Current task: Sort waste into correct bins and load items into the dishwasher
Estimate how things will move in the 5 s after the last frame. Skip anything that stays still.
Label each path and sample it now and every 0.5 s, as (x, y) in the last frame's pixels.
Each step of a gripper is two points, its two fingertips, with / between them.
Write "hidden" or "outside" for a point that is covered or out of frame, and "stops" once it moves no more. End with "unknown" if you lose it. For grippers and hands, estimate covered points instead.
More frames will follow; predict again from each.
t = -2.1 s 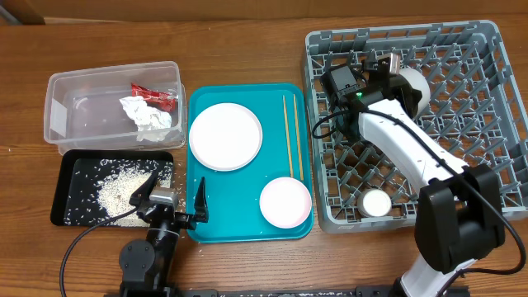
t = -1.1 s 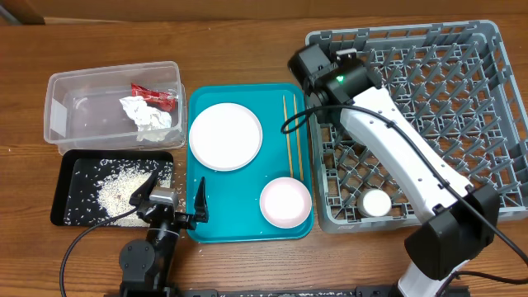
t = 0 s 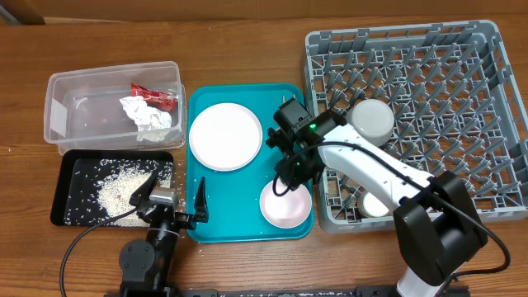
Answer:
pink bowl: (285, 202) (279, 183) (270, 154) hidden (477, 102) (465, 108) (467, 98) (465, 104) (446, 111) (423, 117) (418, 118)
robot's right gripper: (285, 184)/(299, 173) (290, 177)/(290, 177) (338, 107)/(338, 107) (465, 98)/(465, 98) (482, 114)/(482, 114) (473, 118)/(473, 119) (476, 103)/(477, 103) (475, 108)/(476, 108) (442, 107)/(449, 106) (384, 109)/(393, 109) (270, 119)/(284, 119)

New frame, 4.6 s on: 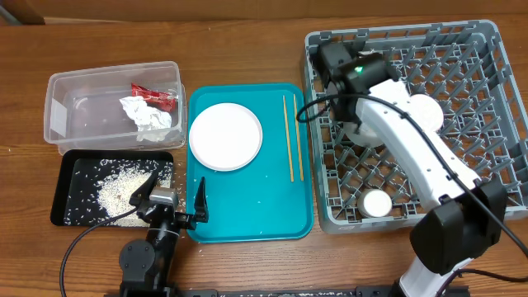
pale pink plate: (225, 137) (225, 137) (226, 137) (230, 134) (244, 118) (291, 80) (361, 36) (376, 45) (358, 61) (354, 64) (354, 64)
robot's right gripper: (360, 108)/(373, 108) (262, 124)/(278, 124) (263, 136)/(276, 138) (263, 143)/(264, 143) (279, 127)/(279, 127) (317, 90)/(317, 90) (413, 52)/(413, 52) (397, 56)/(398, 56) (376, 67)/(390, 66) (300, 96)/(322, 91) (272, 143)/(290, 138)

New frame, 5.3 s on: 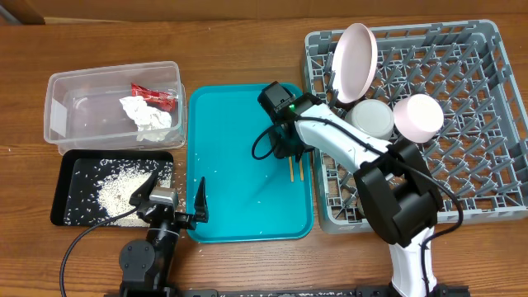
wooden chopstick: (288, 139) (285, 140) (297, 73) (331, 111) stops
robot's right gripper: (285, 150)/(299, 146) (290, 155)/(290, 155) (305, 94)/(305, 94) (320, 118)/(333, 114) (275, 133)/(288, 127) (289, 140)/(302, 135) (292, 142)/(298, 140) (295, 146)/(301, 143) (298, 142)/(306, 138) (304, 144)/(310, 141) (298, 144)/(305, 140)

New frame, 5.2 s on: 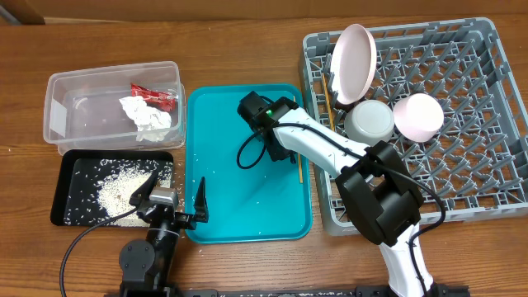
wooden chopstick: (298, 139) (294, 142) (286, 143) (280, 127) (320, 85) (326, 110) (327, 112) (329, 114) stops
robot's right gripper: (291, 146)/(302, 141) (293, 144)/(304, 139) (284, 155)/(287, 154) (273, 131)/(274, 131) (324, 103)/(325, 103) (321, 119)/(339, 115) (279, 147)/(322, 119) (321, 162)/(369, 133) (380, 110)/(435, 103) (379, 156)/(425, 151) (369, 169)/(411, 164)

